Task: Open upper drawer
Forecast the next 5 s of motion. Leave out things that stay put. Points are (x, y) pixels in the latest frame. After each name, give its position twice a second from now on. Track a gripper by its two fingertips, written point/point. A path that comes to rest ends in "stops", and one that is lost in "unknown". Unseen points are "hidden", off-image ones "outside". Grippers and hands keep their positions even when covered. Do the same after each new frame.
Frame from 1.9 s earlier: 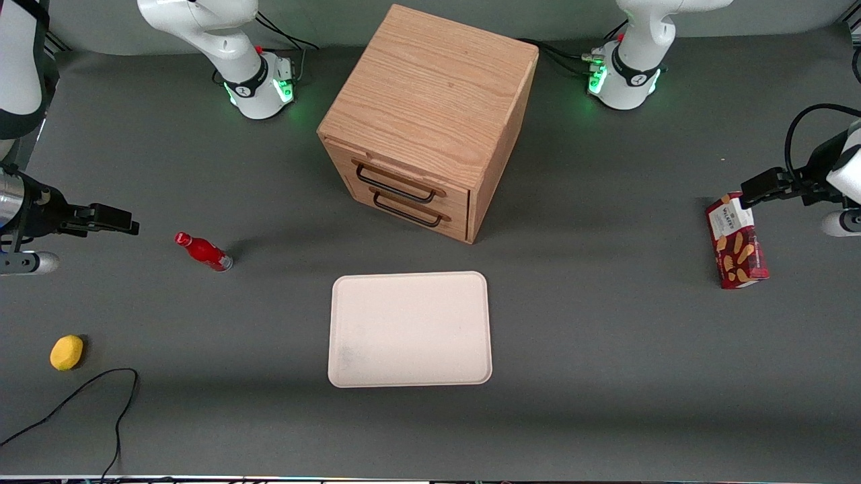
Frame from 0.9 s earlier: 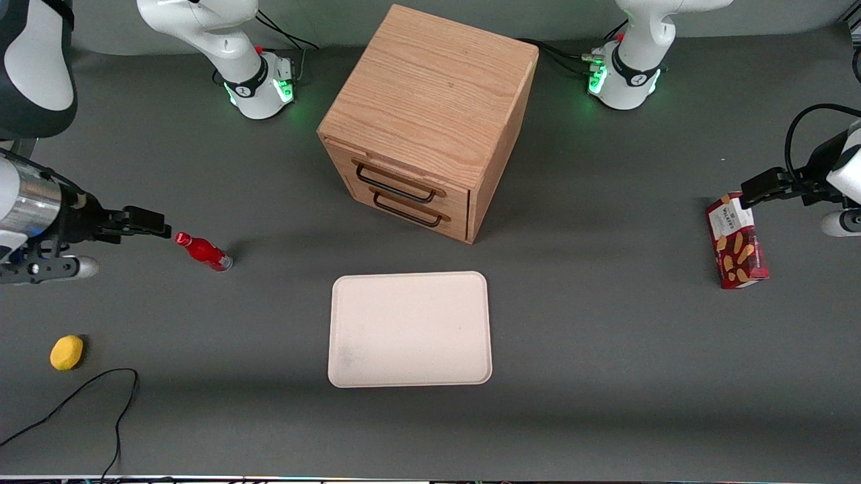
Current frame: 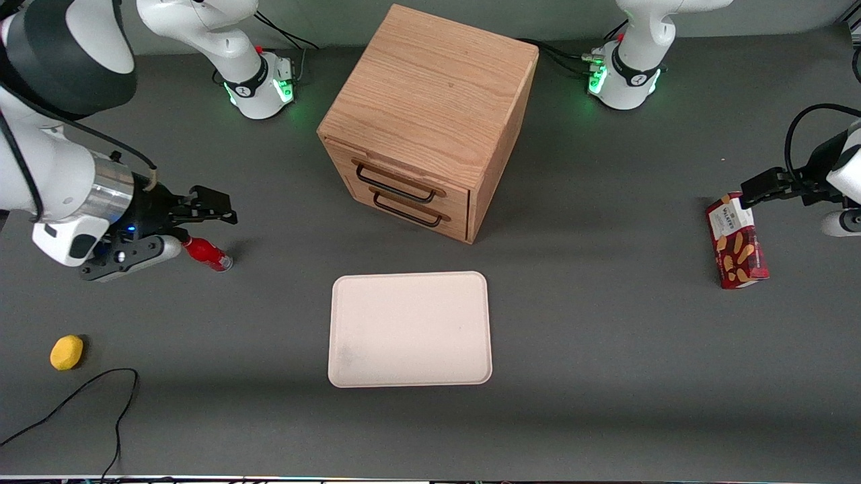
gripper: (190, 236)/(235, 219) (237, 243)/(278, 211) (289, 250)/(315, 206) (320, 246)/(340, 201) (341, 236)/(357, 193) (360, 226)/(375, 184) (375, 221)/(389, 181) (378, 220)/(393, 180) (378, 221)/(394, 182) (380, 224)/(395, 186) (380, 229)/(396, 191)

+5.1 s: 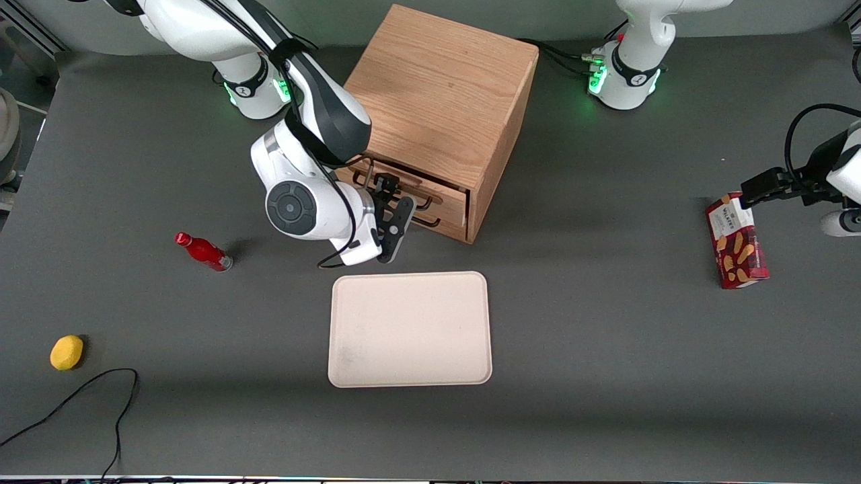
wooden upper drawer with black handle: (422, 133) (420, 138) (416, 146) (412, 153) (408, 162) (404, 169) (401, 175) (399, 180) (395, 186) (392, 192) (389, 197)
gripper: (380, 231)/(396, 193) (377, 236)/(392, 198) (373, 247)/(389, 209) (370, 256)/(386, 217) (362, 266)/(379, 228) (355, 272)/(372, 234) (351, 278)/(369, 240) (350, 285)/(368, 247) (346, 291)/(364, 253) (344, 297)/(362, 258) (333, 305)/(352, 266)

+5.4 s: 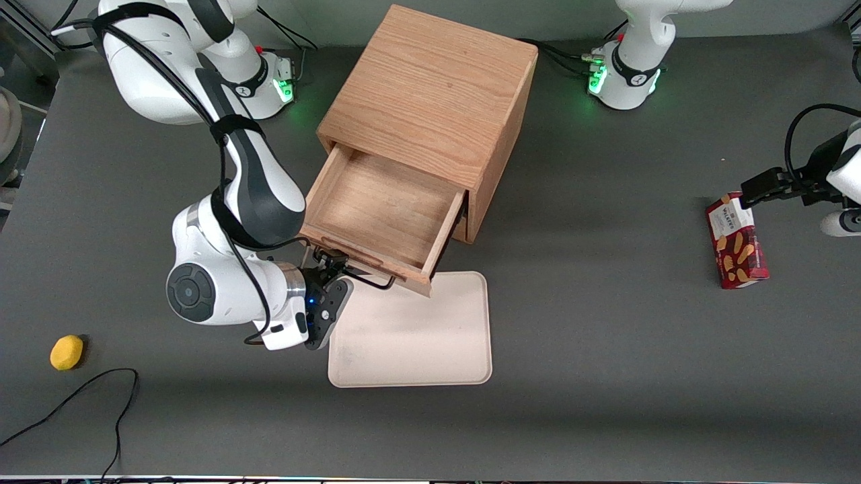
wooden upper drawer with black handle: (386, 202) (383, 207) (380, 213) (377, 218) (376, 222) (374, 225) (372, 229) (369, 232) stops
gripper: (329, 308)/(349, 269) (329, 313)/(349, 274) (322, 322)/(343, 283) (320, 327)/(341, 288) (321, 335)/(342, 296) (322, 339)/(343, 300) (317, 345)/(338, 306) (311, 346)/(334, 308) (309, 346)/(332, 308) stops

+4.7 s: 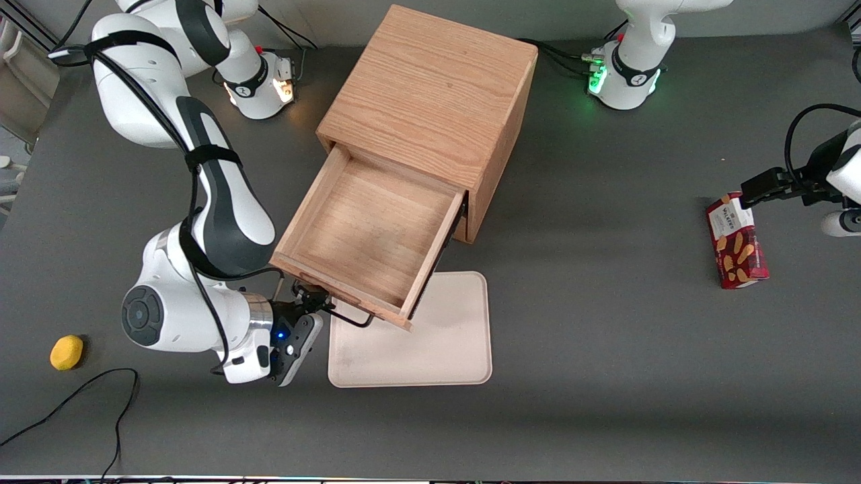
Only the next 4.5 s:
gripper: (309, 346)/(331, 308) (302, 344)/(324, 304) (291, 339)/(313, 299) (251, 328)/(276, 286) (174, 294)/(207, 255) (132, 249)/(172, 224) (112, 238)/(153, 229) (89, 235)/(136, 229) (86, 203)/(134, 197) (100, 195)/(149, 192)

